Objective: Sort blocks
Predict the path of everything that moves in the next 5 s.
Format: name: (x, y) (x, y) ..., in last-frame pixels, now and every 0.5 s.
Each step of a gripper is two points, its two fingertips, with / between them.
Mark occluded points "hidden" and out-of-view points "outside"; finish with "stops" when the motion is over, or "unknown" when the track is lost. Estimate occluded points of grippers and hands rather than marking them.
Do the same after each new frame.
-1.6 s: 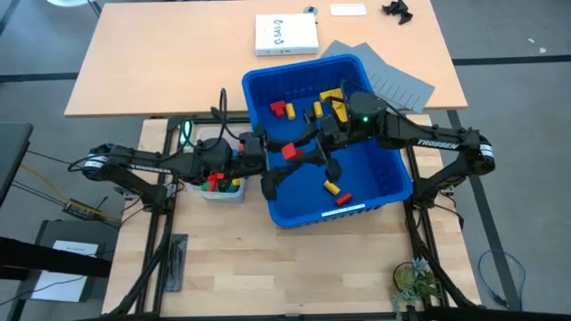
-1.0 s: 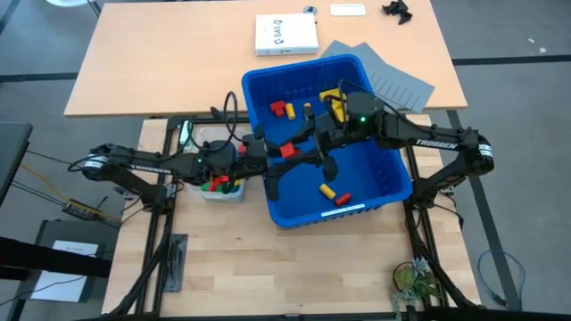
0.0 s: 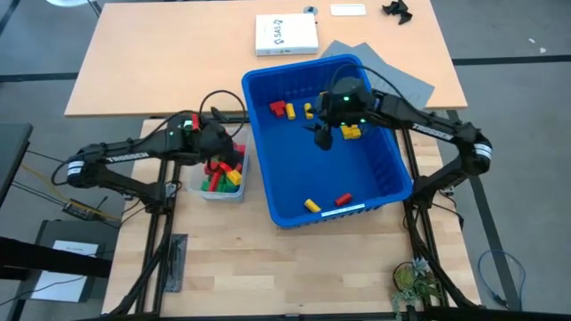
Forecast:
red cube block: (279, 111) (279, 111) (279, 111) hidden (291, 118) (288, 116) hidden hidden (296, 106) (290, 142) (290, 151)
yellow cylinder block: (312, 206) (315, 203) (317, 201) (320, 196) (322, 192) (322, 192) (319, 195) (316, 198) (310, 203) (303, 208) (309, 203)
yellow cylinder block: (290, 111) hidden hidden (291, 111) (302, 115) (314, 116) (316, 115) (315, 115) (315, 112) (294, 119) (290, 119)
yellow cylinder block: (309, 111) hidden hidden (315, 111) (315, 112) (322, 112) (326, 111) (326, 111) hidden (308, 111) (311, 111)
robot's left gripper: (216, 141)/(228, 148) (234, 129)/(250, 139) (246, 125)/(260, 137) (248, 126)/(262, 138) (248, 126)/(262, 138) (248, 127)/(262, 139) (249, 126)/(263, 138) (251, 127)/(265, 139) (260, 133)/(273, 149) (268, 146)/(279, 167) (273, 148)/(283, 169)
robot's right gripper: (303, 127)/(307, 112) (300, 116)/(305, 104) (281, 116)/(287, 107) (277, 111)/(284, 103) (289, 123)/(294, 114) (290, 122)/(295, 114) (289, 127)/(294, 118) (289, 122)/(292, 117) (291, 115)/(293, 108) (287, 147)/(287, 140) (285, 160)/(283, 153)

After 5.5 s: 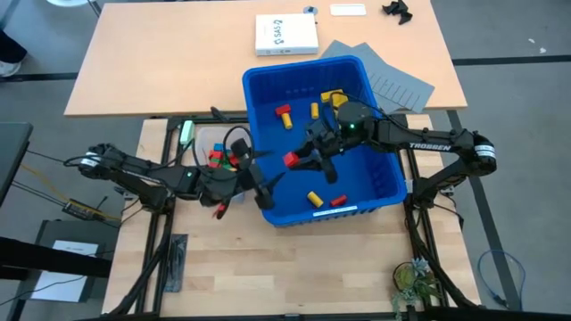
red cube block: (291, 160) (297, 177) (299, 185) (299, 186) (298, 185) (312, 182) (326, 179) (337, 177) (337, 177) (333, 177) (327, 178)
yellow cylinder block: (315, 199) (313, 201) (306, 205) (307, 205) (310, 203) (309, 204) (309, 205) (308, 205) (305, 206) (307, 205) (311, 202)
yellow cylinder block: (286, 120) (296, 118) (302, 117) (296, 118) (288, 120) (292, 119) (296, 118) (300, 118) (299, 118) (296, 119) (290, 120)
robot's left gripper: (275, 151)/(285, 172) (290, 170)/(293, 193) (303, 177)/(303, 199) (305, 183)/(305, 197) (303, 177)/(305, 190) (266, 146)/(271, 153) (248, 143)/(252, 147) (247, 141)/(257, 152) (241, 133)/(250, 146) stops
robot's right gripper: (290, 167)/(287, 160) (298, 186)/(294, 180) (300, 192)/(296, 186) (298, 195)/(294, 188) (304, 176)/(299, 166) (305, 144)/(305, 133) (302, 143)/(303, 133) (312, 152)/(311, 141) (315, 149)/(314, 136) (342, 181)/(340, 169) (335, 184)/(335, 172)

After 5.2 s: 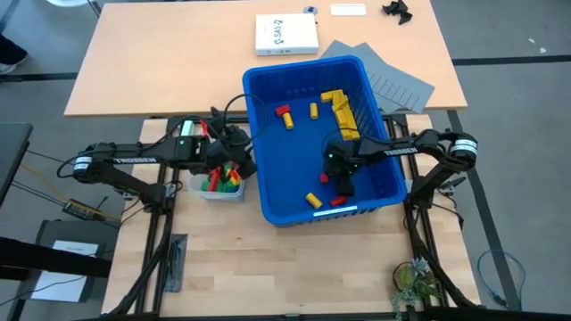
red cube block: (324, 178) (324, 178) (324, 178) (324, 178) (324, 178) (324, 179) (325, 174) (319, 145) (307, 120) (306, 113) (305, 106)
red cylinder block: (338, 201) (338, 201) (338, 201) (338, 201) (338, 201) (338, 200) (335, 188) (327, 149) (316, 123) (315, 118) (312, 113)
yellow cylinder block: (313, 201) (312, 201) (308, 205) (304, 207) (307, 206) (308, 204) (313, 193) (329, 154) (333, 122) (333, 114) (332, 108)
yellow cylinder block: (288, 120) (292, 120) (298, 119) (298, 119) (293, 119) (289, 121) (293, 122) (310, 116) (315, 112) (316, 108) (315, 100)
yellow cylinder block: (313, 111) (320, 111) (321, 111) (315, 111) (314, 111) (318, 111) (319, 115) (323, 114) (323, 112) (324, 107) (322, 100)
robot's left gripper: (244, 134)/(253, 147) (247, 133)/(256, 145) (275, 158)/(278, 172) (291, 198)/(290, 214) (294, 212)/(294, 228) (292, 212)/(291, 224) (290, 209)/(290, 217) (295, 174)/(295, 183) (296, 162)/(297, 171) (293, 181)/(294, 189) (285, 201)/(285, 209)
robot's right gripper: (336, 182)/(336, 173) (329, 165)/(329, 165) (344, 176)/(342, 166) (373, 206)/(367, 191) (366, 209)/(362, 195) (358, 210)/(355, 199) (359, 208)/(358, 203) (366, 183)/(365, 178) (366, 173)/(365, 168) (363, 184)/(362, 179) (351, 205)/(350, 200)

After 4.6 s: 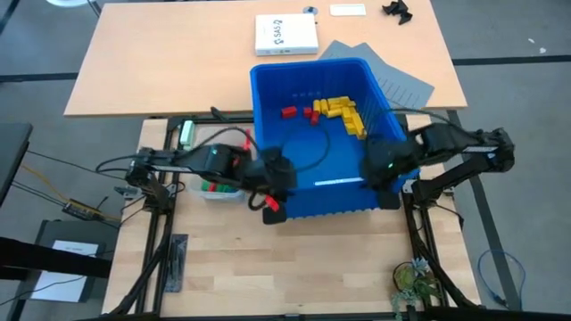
red cylinder block: (315, 118) (311, 111) (318, 112) (325, 113) (332, 113) (336, 114) (335, 113) hidden hidden hidden hidden
yellow cylinder block: (334, 113) (331, 106) (333, 118) (335, 129) (337, 155) (335, 158) (335, 156) (340, 175) hidden (344, 193) (343, 193)
robot's left gripper: (293, 186)/(293, 195) (285, 203)/(286, 211) (286, 202)/(288, 216) (273, 155)/(275, 171) (269, 149)/(271, 164) stops
robot's right gripper: (362, 188)/(361, 183) (351, 207)/(350, 201) (355, 212)/(352, 198) (342, 150)/(344, 132) (339, 156)/(338, 144) (334, 161)/(334, 150) (330, 116)/(338, 110) (326, 120)/(336, 115) (329, 116)/(339, 111) (328, 106)/(338, 103) (319, 120)/(327, 114)

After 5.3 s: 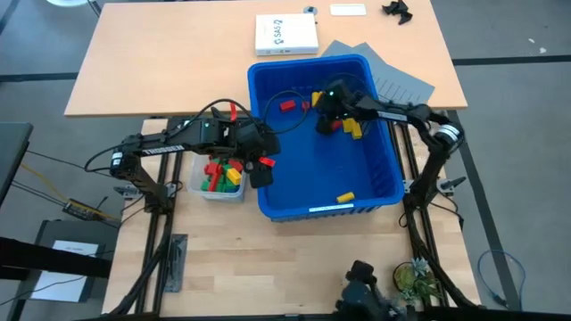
red cylinder block: (336, 124) hidden hidden hidden hidden (326, 123) (320, 150) (317, 170) (318, 179) (296, 169) (269, 153)
robot's left gripper: (271, 148)/(274, 163) (271, 150)/(274, 165) (273, 149)/(275, 164) (275, 148)/(278, 163) (276, 149)/(278, 164) (280, 143)/(283, 158) (303, 145)/(303, 162) (317, 168)/(312, 184) (321, 175)/(317, 190) (316, 175)/(315, 185) (274, 150)/(276, 159)
robot's right gripper: (318, 119)/(323, 109) (338, 141)/(336, 130) (339, 139)/(338, 129) (339, 124)/(343, 114) (338, 135)/(342, 126) (329, 128)/(331, 123) (320, 154)/(318, 149) (319, 181)/(315, 176) (317, 188)/(313, 182) (319, 185)/(311, 173) (314, 153)/(312, 135)

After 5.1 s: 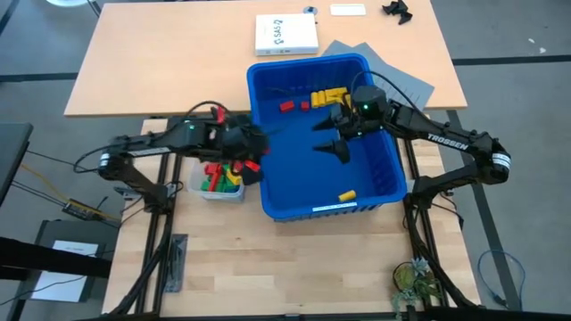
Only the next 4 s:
red cube block: (304, 105) (304, 105) (304, 105) hidden hidden (304, 105) hidden (298, 96) (289, 103)
red cylinder block: (264, 150) hidden hidden (219, 161) (219, 161) (219, 161) (219, 161) hidden hidden
robot's left gripper: (263, 145)/(265, 154) (223, 147)/(229, 153) (217, 147)/(229, 158) (221, 144)/(233, 155) (222, 144)/(233, 155) (224, 143)/(236, 154) (226, 143)/(238, 154) (250, 136)/(260, 150) (265, 113)/(276, 130)
robot's right gripper: (312, 148)/(312, 130) (307, 134)/(310, 115) (299, 113)/(308, 97) (293, 101)/(303, 89) (299, 106)/(308, 96) (301, 112)/(309, 103) (305, 105)/(309, 101) (293, 101)/(295, 96) (281, 110)/(280, 104)

